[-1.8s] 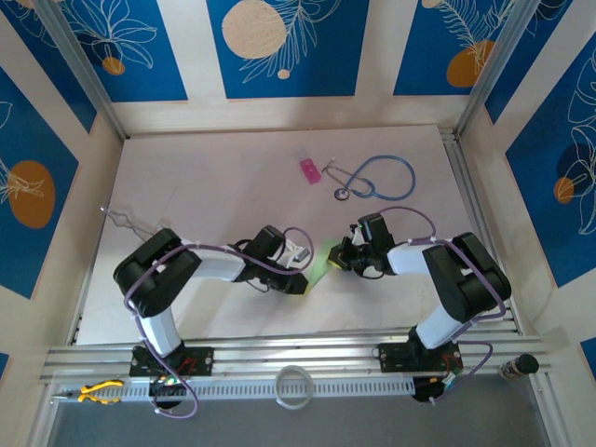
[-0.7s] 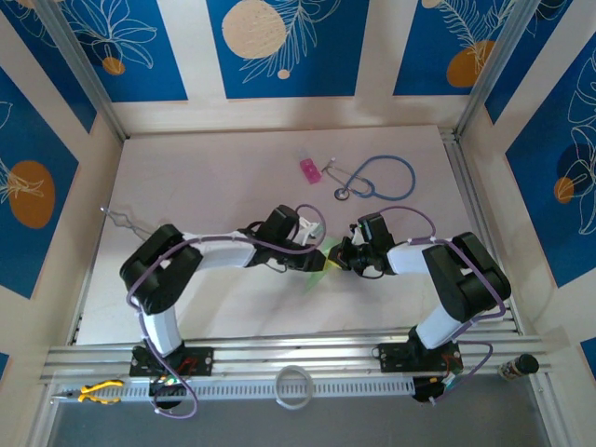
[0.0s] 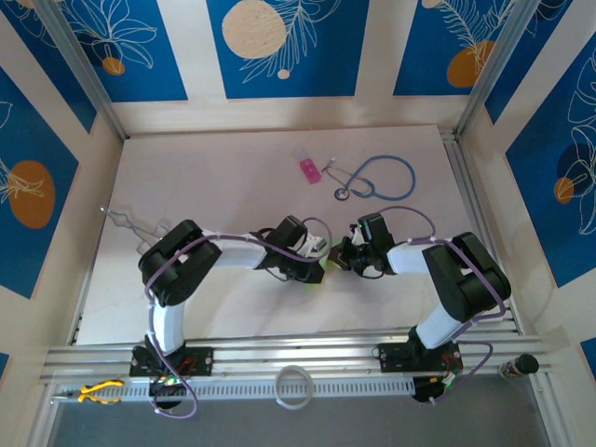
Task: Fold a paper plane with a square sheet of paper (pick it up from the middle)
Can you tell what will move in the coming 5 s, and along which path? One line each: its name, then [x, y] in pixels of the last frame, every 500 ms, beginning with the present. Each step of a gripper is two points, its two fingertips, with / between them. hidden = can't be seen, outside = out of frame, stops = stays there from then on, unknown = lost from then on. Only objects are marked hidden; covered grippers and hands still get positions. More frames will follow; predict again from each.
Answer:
robot's left gripper: [322, 282]/[323, 282] [314, 288]/[315, 289] [299, 299]/[300, 299] [315, 274]/[316, 274] [319, 271]/[320, 271] stops
robot's right gripper: [330, 258]/[330, 258] [329, 258]/[329, 258] [329, 258]/[329, 258] [329, 258]/[329, 258] [329, 258]/[329, 258] [336, 250]/[336, 251] [327, 254]/[327, 254] [341, 249]/[341, 250] [357, 238]/[357, 239] [338, 249]/[338, 249] [337, 251]/[337, 251]

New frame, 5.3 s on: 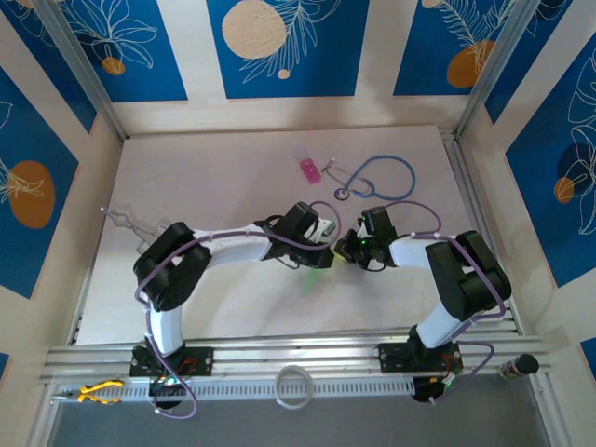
robot's left gripper: [331, 264]/[332, 264] [329, 272]/[331, 273] [320, 279]/[321, 279] [305, 291]/[306, 291] [295, 292]/[296, 293] [311, 278]/[311, 278] [312, 279]/[312, 279] [313, 279]/[314, 279] [313, 279]/[314, 279] [310, 274]/[314, 274] [301, 271]/[306, 272]
robot's right gripper: [337, 251]/[337, 251] [337, 251]/[337, 251] [336, 251]/[336, 252] [336, 252]/[336, 252] [336, 251]/[336, 252] [337, 252]/[337, 252] [323, 258]/[324, 258] [330, 262]/[330, 262] [351, 242]/[352, 243] [345, 256]/[348, 258] [337, 264]/[341, 266]

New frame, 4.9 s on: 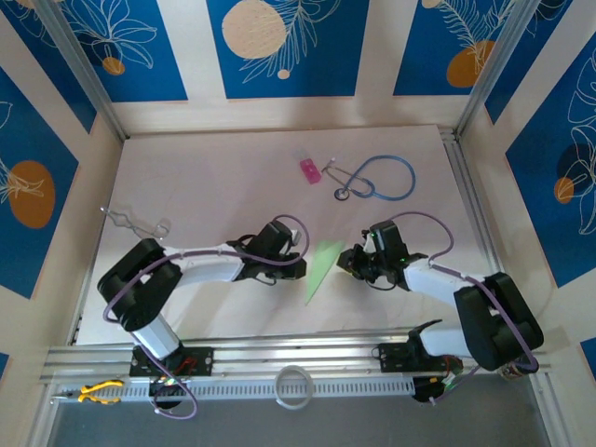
robot's left gripper: [300, 271]/[304, 271] [302, 271]/[308, 271] [304, 271]/[312, 272] [309, 270]/[317, 271] [309, 272]/[317, 273] [306, 269]/[312, 269] [308, 276]/[313, 276] [311, 277]/[316, 276] [316, 275]/[323, 274] [317, 276]/[322, 276] [322, 277]/[323, 276]

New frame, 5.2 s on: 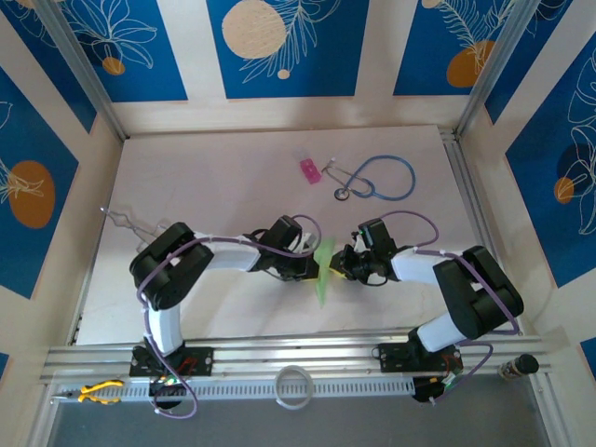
green paper plane: [324, 264] [294, 250] [288, 253] [290, 255] [296, 256] [301, 257] [303, 257] [304, 257] [302, 257] [294, 255] [292, 253]
robot's left gripper: [318, 277]/[319, 277] [292, 261]/[293, 261] [284, 267]/[284, 267] [286, 269]/[287, 269] [292, 268]/[294, 268] [297, 268]/[300, 268] [297, 270]/[301, 270] [300, 270]/[304, 271] [302, 271]/[304, 271] [290, 270]/[292, 270] [290, 260]/[292, 261]
robot's right gripper: [330, 267]/[334, 269] [331, 264]/[335, 267] [324, 263]/[328, 266] [321, 264]/[325, 267] [309, 266]/[313, 268] [308, 269]/[311, 270] [308, 269]/[310, 270] [308, 268]/[310, 269] [309, 269]/[310, 269] [317, 262]/[320, 264] [324, 266]/[327, 267]

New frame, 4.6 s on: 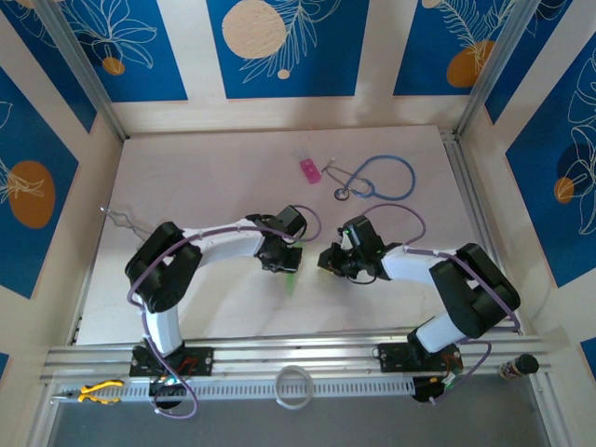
robot's left gripper: [290, 270]/[291, 270] [289, 262]/[291, 262] [288, 264]/[290, 265] [287, 266]/[290, 267] [287, 268]/[290, 268] [286, 268]/[292, 269] [286, 267]/[294, 268] [285, 266]/[294, 266] [285, 264]/[295, 264] [285, 262]/[296, 261] [284, 259]/[295, 258]
robot's right gripper: [320, 263]/[322, 265] [324, 265]/[327, 267] [326, 264]/[329, 266] [326, 264]/[329, 265] [326, 264]/[329, 266] [325, 261]/[329, 263] [332, 263]/[335, 265] [336, 259]/[340, 262] [342, 257]/[346, 259] [344, 260]/[348, 263] [349, 260]/[353, 262]

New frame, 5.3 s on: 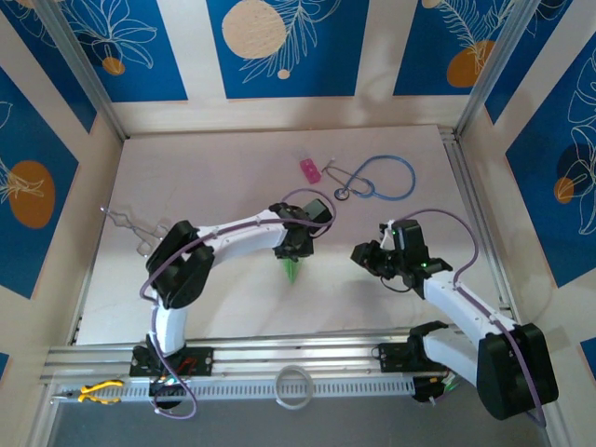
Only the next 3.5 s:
robot's left gripper: [285, 251]/[297, 250] [282, 230]/[296, 229] [269, 238]/[282, 237] [214, 229]/[236, 224] [155, 233]/[188, 225] [170, 220]/[203, 218] [171, 213]/[203, 212] [171, 213]/[203, 212]
robot's right gripper: [352, 255]/[357, 258] [355, 246]/[362, 250] [352, 242]/[359, 246] [378, 216]/[398, 221] [388, 215]/[408, 217] [379, 207]/[409, 207] stops

